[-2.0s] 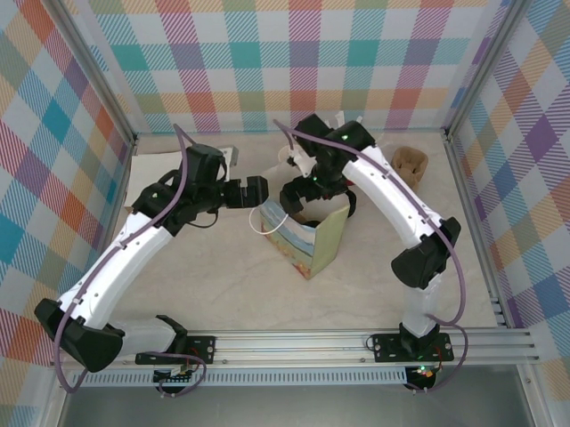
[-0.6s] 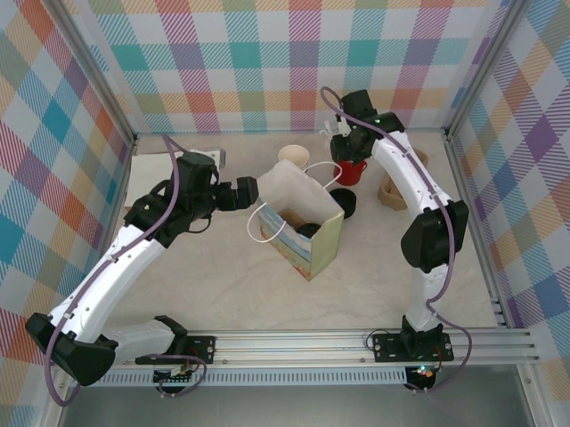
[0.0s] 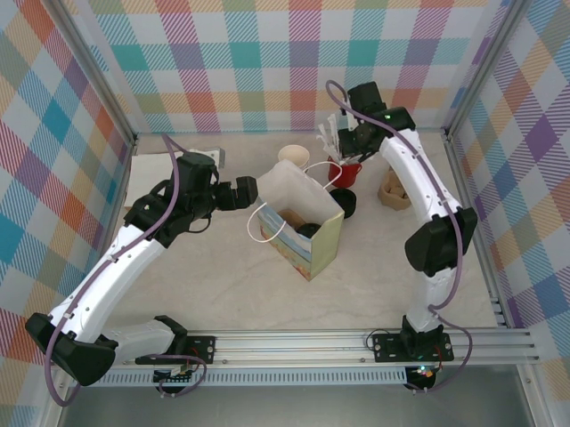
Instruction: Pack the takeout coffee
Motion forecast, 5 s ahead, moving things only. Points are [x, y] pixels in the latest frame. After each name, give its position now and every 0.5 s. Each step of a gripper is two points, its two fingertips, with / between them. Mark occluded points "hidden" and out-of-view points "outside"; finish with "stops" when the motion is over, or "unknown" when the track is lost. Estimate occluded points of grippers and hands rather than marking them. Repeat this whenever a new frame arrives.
white wrapped straw: [354, 158] [360, 157] [330, 165] [293, 192] [297, 223] hidden hidden hidden hidden hidden hidden
robot's left gripper: [216, 187]/[250, 185] [210, 188]/[245, 185] [196, 190]/[232, 183] [194, 190]/[230, 182] [194, 190]/[229, 182] [193, 180]/[229, 171] [172, 177]/[204, 169] [181, 188]/[207, 187] [185, 193]/[199, 194] [191, 194]/[192, 194] [188, 185]/[188, 185]
robot's right gripper: [350, 145]/[351, 145] [378, 129]/[379, 129] [354, 154]/[355, 154] [306, 174]/[307, 174] [281, 191]/[288, 187] [293, 178]/[311, 168] [314, 184]/[344, 170] [328, 179]/[364, 165] stops

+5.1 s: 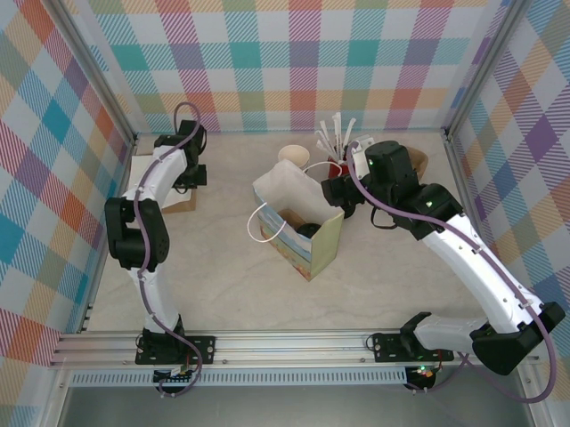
white paper napkin: [159, 181] [201, 157] [221, 157] [241, 157] [250, 159] [244, 162] [257, 153] [281, 160] [301, 184] [301, 189] [289, 205]
robot's left gripper: [188, 186]/[188, 186] [199, 152]/[199, 152] [227, 122]/[227, 122] [246, 130]/[246, 130] [257, 143]/[257, 143] [257, 144]/[257, 144] [238, 135]/[251, 148] [189, 149]/[219, 169] [193, 154]/[223, 168] [196, 154]/[226, 167] [199, 157]/[229, 168]
robot's right gripper: [328, 181]/[364, 168] [307, 187]/[335, 166] [266, 179]/[283, 145] [260, 167]/[278, 127] [262, 161]/[277, 116] [262, 155]/[266, 139] [275, 124]/[276, 123] [308, 141]/[309, 140] [308, 169]/[308, 168] [314, 179]/[315, 179] [297, 198]/[297, 197]

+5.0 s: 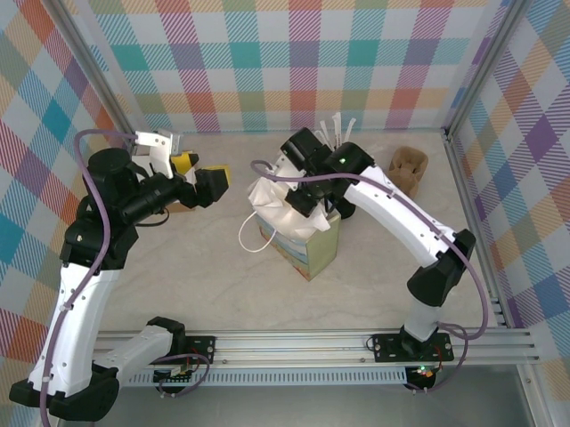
robot's left gripper: [199, 157]/[229, 168] [200, 159]/[230, 170] [200, 159]/[230, 170] [198, 169]/[228, 175] [170, 194]/[205, 185] [167, 214]/[199, 204] [165, 214]/[197, 208] [168, 215]/[200, 212] [170, 212]/[201, 209] [175, 212]/[206, 211] [182, 216]/[212, 214]
robot's right gripper: [296, 198]/[297, 198] [299, 206]/[299, 205] [295, 211]/[302, 201] [293, 198]/[314, 174] [355, 181]/[391, 170] [393, 218]/[428, 222] [392, 230]/[424, 235] [384, 210]/[416, 210] [380, 207]/[412, 206] [377, 209]/[406, 209] [377, 207]/[406, 207]

